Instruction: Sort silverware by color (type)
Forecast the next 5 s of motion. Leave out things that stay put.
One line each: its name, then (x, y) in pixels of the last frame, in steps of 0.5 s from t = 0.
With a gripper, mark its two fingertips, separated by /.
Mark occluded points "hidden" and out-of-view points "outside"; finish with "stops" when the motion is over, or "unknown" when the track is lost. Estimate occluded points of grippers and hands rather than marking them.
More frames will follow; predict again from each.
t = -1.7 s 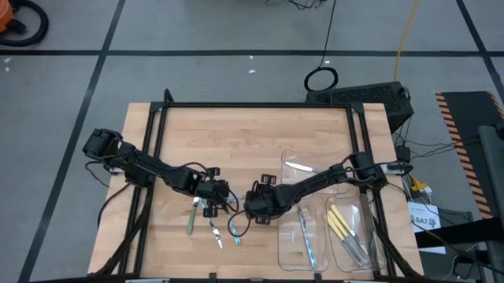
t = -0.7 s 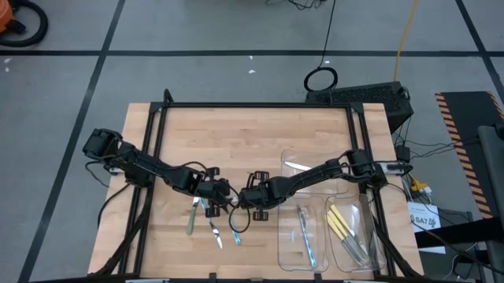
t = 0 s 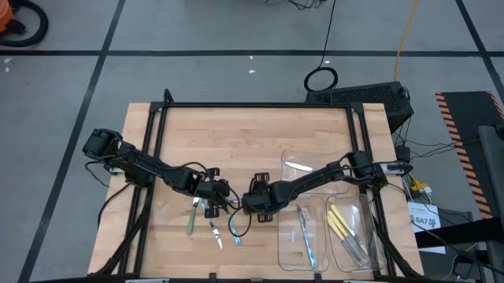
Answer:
robot's left gripper: (225, 193)/(225, 198) (225, 193)/(225, 198) (225, 193)/(225, 198) (227, 194)/(227, 199) (227, 195)/(227, 200) (226, 195)/(226, 200) (222, 196)/(222, 201) (221, 196)/(222, 201) (224, 189)/(224, 200) (218, 193)/(218, 203) (211, 193)/(212, 204)
robot's right gripper: (256, 200)/(255, 190) (255, 198)/(255, 196) (256, 198)/(256, 198) (257, 199)/(257, 194) (258, 203)/(259, 193) (258, 201)/(258, 195) (257, 197)/(257, 197) (258, 199)/(258, 199) (258, 200)/(258, 200) (259, 201)/(259, 201) (259, 204)/(259, 204)

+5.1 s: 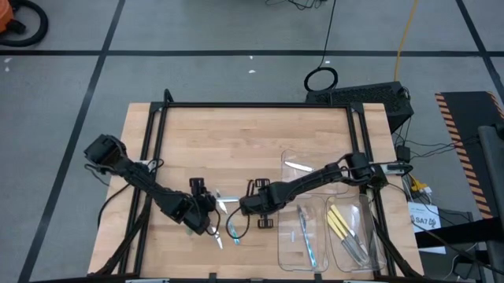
green-handled knife: (247, 199) (247, 199) (246, 199) (244, 199) (243, 199) (243, 201) (243, 202) (244, 206) (244, 212) stops
robot's left gripper: (210, 193)/(211, 203) (211, 194)/(212, 204) (213, 196)/(213, 206) (217, 199)/(218, 210) (215, 191)/(216, 202) (214, 195)/(215, 204) (214, 195)/(215, 202) (213, 201)/(214, 207) stops
robot's right gripper: (258, 207)/(258, 206) (255, 204)/(255, 195) (257, 202)/(256, 195) (257, 199)/(257, 199) (257, 202)/(257, 202) (258, 207)/(258, 207) (258, 206)/(258, 206) (256, 208)/(256, 208) (256, 211)/(256, 201) (256, 217)/(257, 205) (254, 221)/(254, 209)

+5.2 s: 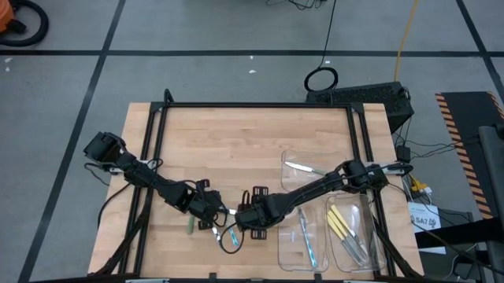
green-handled knife: (243, 214) (243, 214) (243, 214) (243, 213) (243, 213) (243, 211) (244, 210) (250, 207) (265, 195) (289, 179) (313, 165)
robot's left gripper: (213, 203)/(214, 209) (215, 203)/(215, 210) (215, 203)/(215, 210) (217, 205)/(217, 211) (219, 205)/(219, 212) (215, 205)/(216, 212) (216, 203)/(216, 209) (218, 205)/(219, 212) (221, 208)/(222, 215) (222, 209)/(223, 217) (225, 204)/(227, 212)
robot's right gripper: (252, 218)/(253, 206) (252, 220)/(253, 207) (256, 216)/(257, 206) (256, 213)/(256, 210) (256, 213)/(256, 209) (256, 212)/(257, 209) (262, 210)/(262, 206) (272, 207)/(272, 203) (289, 197)/(288, 192) (311, 183)/(311, 179) (331, 174)/(333, 170)

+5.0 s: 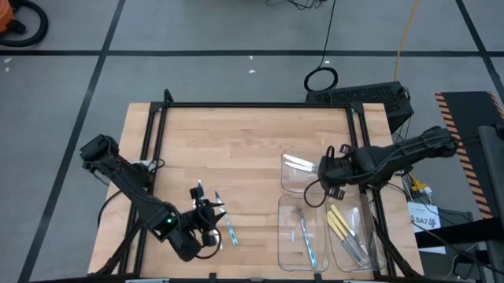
robot's left gripper: (225, 204)/(227, 212) (225, 203)/(227, 211) (226, 203)/(227, 210) (226, 203)/(227, 210) (226, 203)/(227, 210) (224, 207)/(226, 215) (225, 211)/(223, 223) (227, 216)/(221, 227) (233, 217)/(224, 226) (233, 221)/(225, 228) (232, 223)/(231, 224)
robot's right gripper: (331, 174)/(333, 170) (334, 175)/(335, 172) (331, 175)/(331, 172) (330, 176)/(331, 171) (326, 174)/(328, 167) (297, 189)/(299, 181) (281, 219)/(281, 211) stops

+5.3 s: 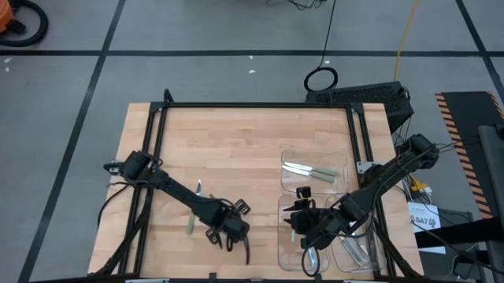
blue-handled knife: (227, 218) (238, 214) (255, 212) (272, 215) (279, 220) (287, 227) (295, 233) (298, 236) (302, 236) (303, 235) (300, 233)
robot's left gripper: (236, 222)/(235, 223) (246, 221)/(244, 222) (259, 223)/(258, 224) (276, 225)/(275, 226) (283, 231)/(281, 232) (289, 240)/(287, 240) (298, 243)/(296, 243) (300, 246)/(298, 247) (305, 247)/(304, 247) (309, 240)/(307, 241) (304, 239)/(302, 241)
robot's right gripper: (283, 219)/(283, 211) (286, 219)/(286, 210) (302, 214)/(302, 205) stops

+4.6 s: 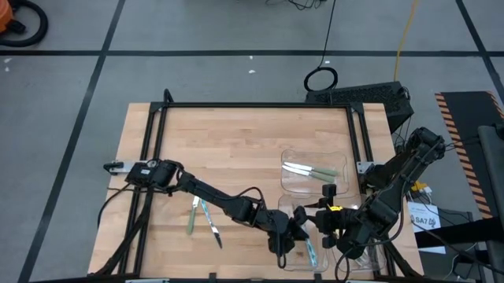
robot's left gripper: (308, 238)/(307, 239) (302, 238)/(301, 240) (299, 237)/(297, 238) (299, 234)/(295, 238) (257, 234)/(253, 239) (230, 216)/(227, 222) (205, 206)/(202, 211) (206, 206)/(203, 211) (207, 208)/(204, 212) stops

